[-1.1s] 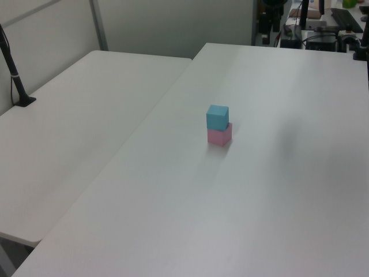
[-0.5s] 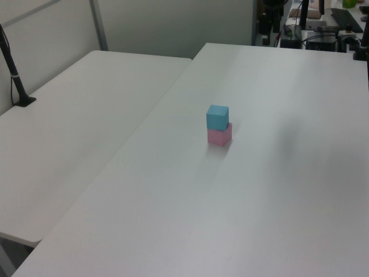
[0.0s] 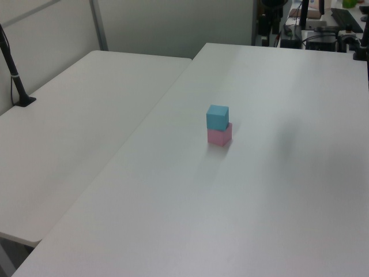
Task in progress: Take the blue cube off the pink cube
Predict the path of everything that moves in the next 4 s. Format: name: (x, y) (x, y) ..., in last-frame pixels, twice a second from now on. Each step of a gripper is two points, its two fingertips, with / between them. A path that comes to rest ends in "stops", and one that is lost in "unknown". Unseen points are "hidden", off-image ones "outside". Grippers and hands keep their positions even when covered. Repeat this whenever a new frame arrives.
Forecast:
blue cube: (217, 118) (217, 118) (217, 118) (217, 117) (219, 108) (234, 91) (237, 94) (238, 98) (238, 98)
gripper: (276, 34)/(266, 46) (252, 61)/(241, 72) (228, 101)/(217, 115) (225, 109)/(216, 123) (224, 102)/(219, 111) (240, 87)/(236, 95) (242, 89)/(238, 97) (241, 71)/(233, 83) (265, 38)/(257, 49)

